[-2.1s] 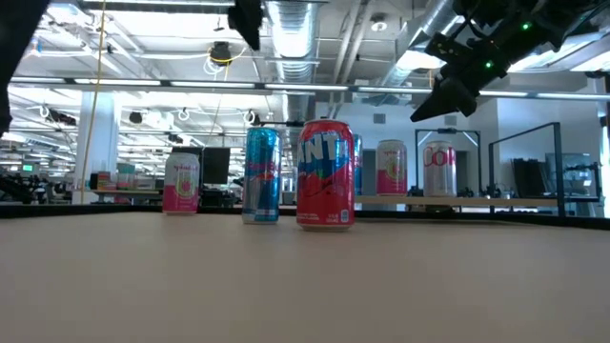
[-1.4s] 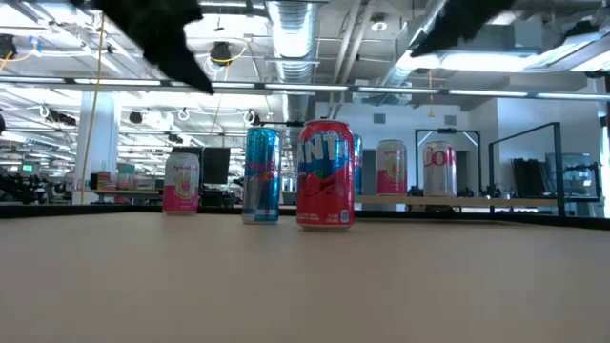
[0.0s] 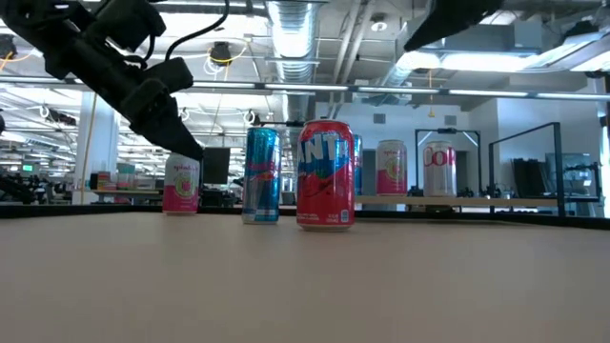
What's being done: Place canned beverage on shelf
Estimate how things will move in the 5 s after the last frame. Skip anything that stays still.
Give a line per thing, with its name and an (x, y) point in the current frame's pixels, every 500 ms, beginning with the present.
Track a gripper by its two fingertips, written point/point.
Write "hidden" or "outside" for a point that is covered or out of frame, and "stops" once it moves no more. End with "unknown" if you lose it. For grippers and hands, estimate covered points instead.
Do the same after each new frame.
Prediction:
red Fanta can: (325, 175) (325, 175) (325, 175) (325, 175) (325, 175) (325, 175) (325, 175) (324, 175) (324, 175) (331, 171) (339, 166)
robot's left gripper: (203, 156)/(203, 151) (202, 158)/(201, 154) (202, 159)/(200, 153) (208, 156)/(208, 150) (214, 185)/(212, 183) stops
robot's right gripper: (405, 48)/(405, 48) (411, 35)/(411, 35) (348, 64)/(346, 64) (352, 55)/(344, 64) (345, 81)/(330, 91) (329, 109)/(314, 120) (326, 125)/(308, 135) (331, 112)/(313, 123) (332, 117)/(317, 126) (333, 133)/(317, 140) (331, 130)/(318, 137)

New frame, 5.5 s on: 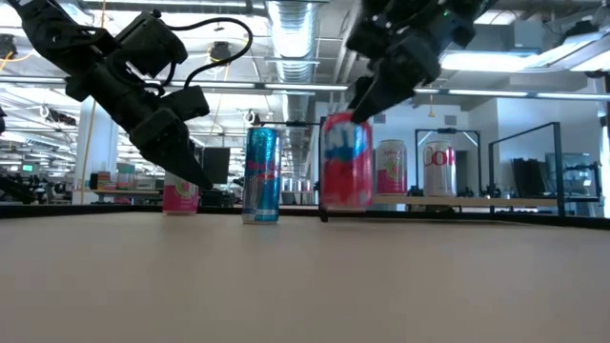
red Fanta can: (346, 162) (416, 119) (460, 139) (471, 152) (481, 162) (482, 164) (484, 165) (484, 165) (487, 166) (492, 166) (492, 167)
robot's right gripper: (353, 117)/(342, 124) (418, 86)/(412, 93) (455, 108)/(456, 116) (467, 123)/(470, 128) (471, 129)/(476, 133) (470, 129)/(477, 133) (460, 104)/(468, 110) (469, 131)/(469, 131) (483, 145)/(483, 145) (506, 142)/(506, 142) (512, 141)/(512, 141)

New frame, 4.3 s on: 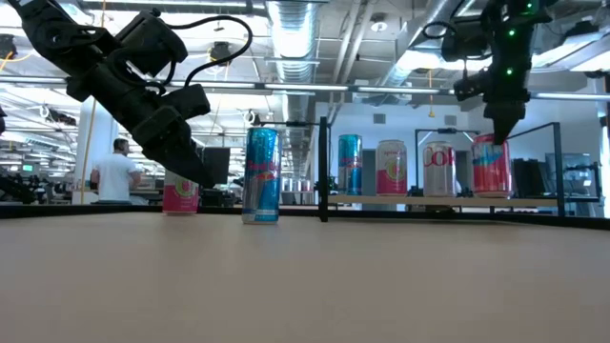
red Fanta can: (492, 166) (492, 167) (492, 167) (492, 167) (491, 167) (487, 168) (483, 168) stops
robot's right gripper: (501, 142)/(501, 142) (510, 143)/(510, 143) (515, 142)/(515, 141) (518, 143)/(518, 143) (510, 151)/(510, 151) (510, 150)/(509, 150) (500, 157)/(500, 157) (493, 155)/(493, 154) (494, 155)/(494, 154) (478, 151)/(478, 151) (485, 153)/(485, 152)

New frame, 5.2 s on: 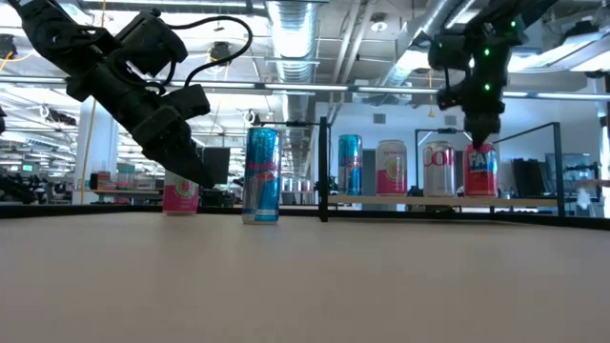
blue Red Bull can: (261, 175) (261, 175) (261, 175) (263, 175) (267, 176) (269, 175) (271, 173) (327, 92) (368, 100) (370, 140) (366, 156)
robot's left gripper: (214, 185)/(213, 182) (214, 185)/(213, 182) (229, 179)/(227, 174) (254, 155)/(255, 151) (267, 137)/(270, 132) (276, 145)/(278, 143) (276, 143)/(278, 141) (325, 57)/(332, 44) (373, 77)/(384, 70) (366, 117)/(378, 114) (369, 134)/(381, 131)
robot's right gripper: (475, 147)/(475, 147) (410, 96)/(410, 96) (392, 105)/(391, 105) (436, 162)/(435, 162) (431, 159)/(431, 159) (431, 158)/(430, 158) (431, 158)/(431, 158) (438, 166)/(438, 166) (447, 157)/(446, 157) (460, 145)/(459, 145) (459, 143)/(458, 143)

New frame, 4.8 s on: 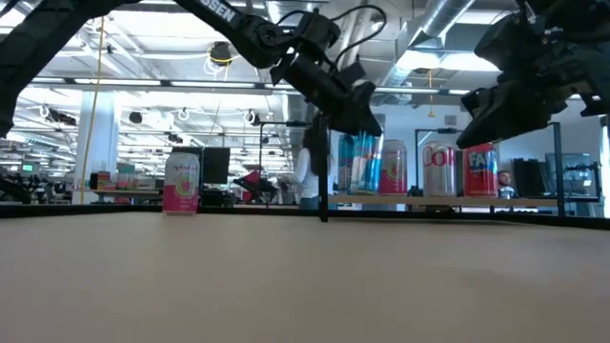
robot's left gripper: (369, 134)/(381, 132) (363, 140)/(378, 137) (361, 123)/(375, 120) (311, 87)/(322, 86) (258, 81)/(265, 73) (242, 61)/(246, 50) (242, 59)/(247, 47) (242, 60)/(247, 48) (242, 61)/(246, 50) (236, 69)/(243, 62) (210, 106)/(224, 104)
robot's right gripper: (459, 143)/(458, 144) (459, 143)/(458, 143) (450, 139)/(450, 139) (421, 140)/(421, 140) (396, 155)/(397, 155) (382, 167)/(382, 167) (369, 174)/(370, 174) (377, 173)/(377, 173) (374, 171)/(374, 171) (383, 183)/(383, 183) (390, 181)/(390, 181)

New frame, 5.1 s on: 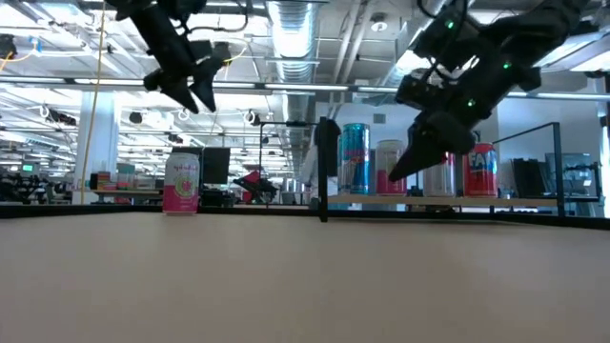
pink and white Spindrift can: (181, 184) (181, 184) (181, 184) (181, 184) (182, 183) (192, 163) (243, 154) (318, 161) (377, 168) (375, 175) (376, 175)
robot's left gripper: (202, 112)/(217, 111) (184, 147)/(205, 149) (183, 164)/(204, 164) (173, 176)/(193, 177) (178, 176)/(193, 177) (191, 160)/(204, 151) (262, 104)/(272, 73) (366, 92)/(380, 65) (373, 153)/(390, 139) (371, 152)/(397, 130) (347, 107)/(365, 80)
robot's right gripper: (390, 179)/(390, 179) (391, 174)/(391, 174) (391, 174)/(391, 174) (392, 175)/(392, 175) (401, 177)/(401, 177) (434, 139)/(434, 139) (456, 129)/(456, 129) (475, 143)/(475, 143) (479, 144)/(479, 144) (479, 144)/(478, 144) (473, 140)/(473, 140)

